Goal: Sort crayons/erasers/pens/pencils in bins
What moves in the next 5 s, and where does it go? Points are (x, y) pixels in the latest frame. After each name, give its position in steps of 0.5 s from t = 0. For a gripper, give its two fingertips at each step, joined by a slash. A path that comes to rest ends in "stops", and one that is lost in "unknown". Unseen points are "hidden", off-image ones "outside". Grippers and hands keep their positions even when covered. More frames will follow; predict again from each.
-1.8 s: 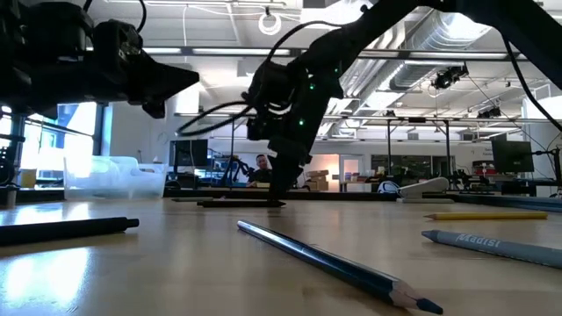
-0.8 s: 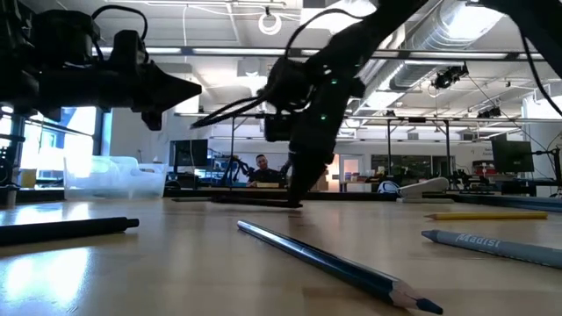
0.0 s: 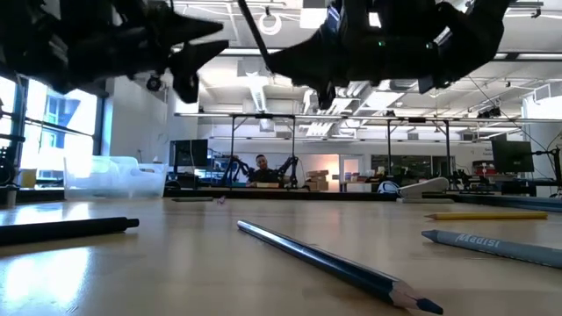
black pen: (251, 25) (254, 15) (255, 13) (235, 34) (184, 89) (145, 143) (134, 164) hidden hidden hidden hidden
robot's left gripper: (228, 44)/(224, 30) outside outside outside (188, 77)/(189, 77) (162, 134)/(162, 134) (149, 157)/(149, 157) (143, 157)/(147, 159) (198, 114)/(198, 114) (195, 45)/(195, 45) (188, 31)/(188, 31)
robot's right gripper: (268, 64)/(268, 64) (265, 48)/(265, 49) (265, 44)/(265, 45) (265, 62)/(268, 78) (269, 84)/(270, 90) (270, 90)/(270, 90) (271, 92)/(271, 92) (271, 91)/(271, 91) (311, 95)/(311, 95) (387, 127)/(387, 127) (463, 183)/(475, 189)

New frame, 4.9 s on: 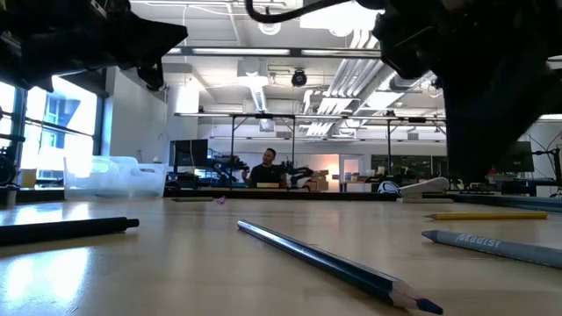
robot's right gripper: (455, 172)/(460, 176) (462, 213)/(487, 217) (462, 247)/(490, 250) (495, 253)/(496, 253) (548, 103)/(551, 104) outside outside outside outside (473, 142)/(467, 144) (458, 209)/(448, 206)

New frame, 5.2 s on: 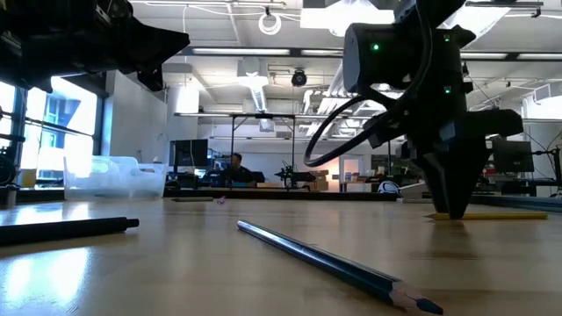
yellow pencil: (486, 216) (492, 217) (409, 163) (304, 97) (240, 28) (238, 21) (238, 18) (188, 29) (60, 3) hidden hidden
robot's left gripper: (190, 38)/(190, 38) (190, 38)/(190, 38) (193, 45)/(193, 45) (191, 43)/(190, 39) (220, 35)/(212, 19) (249, 20)/(244, 8) (251, 12)/(251, 11) (228, 27)/(228, 27) (21, 15)/(21, 15) outside outside
robot's right gripper: (455, 217)/(444, 215) (453, 226)/(451, 226) (399, 163)/(399, 163) (274, 58)/(274, 58) outside outside outside (324, 1)/(324, 8) (330, 51)/(330, 51) (340, 54)/(340, 54) (340, 53)/(340, 53)

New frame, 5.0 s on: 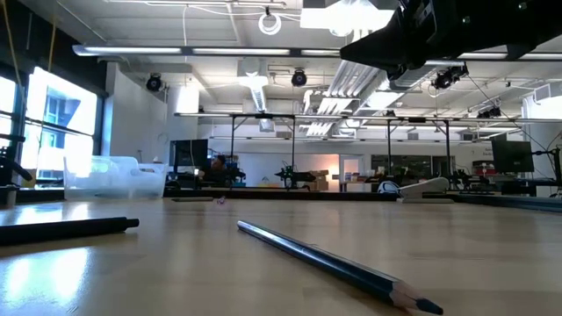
pink pen: (221, 200) (221, 200) (221, 200) (221, 200) (221, 200) (221, 200) (221, 200) (222, 187) (185, 145) (136, 160) (131, 170)
robot's left gripper: outside outside outside (190, 60)/(190, 60) (232, 154)/(232, 154) (225, 184)/(233, 184) (222, 201)/(230, 202) (228, 195)/(229, 195) (178, 131)/(179, 131) (136, 158)/(137, 158) (130, 167)/(132, 168)
robot's right gripper: (340, 53)/(340, 53) (340, 54)/(340, 54) (342, 65)/(342, 65) (344, 73)/(344, 73) (348, 77)/(348, 77) (348, 73)/(348, 73) (348, 73)/(348, 73) (348, 74)/(348, 74) (349, 77)/(349, 77) (349, 77)/(349, 77) (348, 72)/(348, 72)

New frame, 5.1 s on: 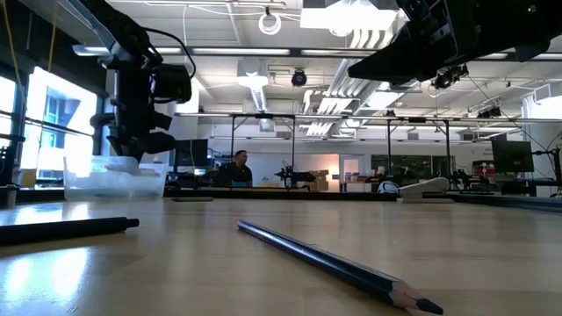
olive-gray crayon: (192, 199) (192, 199) (192, 199) (192, 199) (192, 199) (192, 199) (192, 199) (194, 199) (221, 188) (289, 139) (335, 92)
robot's left gripper: (130, 169)/(132, 170) (133, 160)/(137, 162) (185, 122)/(185, 122) (196, 171)/(197, 171) (195, 189)/(198, 190) (198, 184)/(201, 185) (197, 194)/(200, 196) (201, 204)/(202, 205) (218, 190)/(218, 190) (294, 148)/(294, 147) (350, 69)/(350, 68)
robot's right gripper: (348, 72)/(348, 72) (349, 74)/(349, 74) (348, 75)/(348, 75) (347, 73)/(347, 73) (347, 74)/(347, 74) (347, 73)/(347, 73) (347, 72)/(347, 72) (347, 72)/(347, 72) (348, 71)/(348, 71) (351, 101)/(351, 101) (351, 53)/(354, 67)

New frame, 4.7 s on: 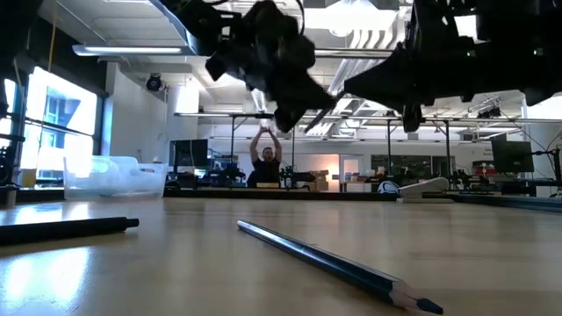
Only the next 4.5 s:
olive-gray crayon: (324, 111) (343, 78) (354, 56) (362, 39) (373, 10) (464, 19) hidden hidden hidden hidden
robot's left gripper: (331, 107)/(331, 106) (351, 64)/(351, 64) (360, 46)/(360, 45) (364, 36)/(364, 35) (345, 45)/(345, 35) (348, 41)/(348, 39) (319, 48)/(319, 48) (316, 39)/(316, 39) (312, 56)/(311, 56) (242, 77)/(242, 77)
robot's right gripper: (343, 89)/(344, 90) (358, 40)/(362, 59) (356, 32)/(359, 52) (350, 28)/(350, 30) outside outside/(412, 1) outside outside outside (538, 61)/(535, 63)

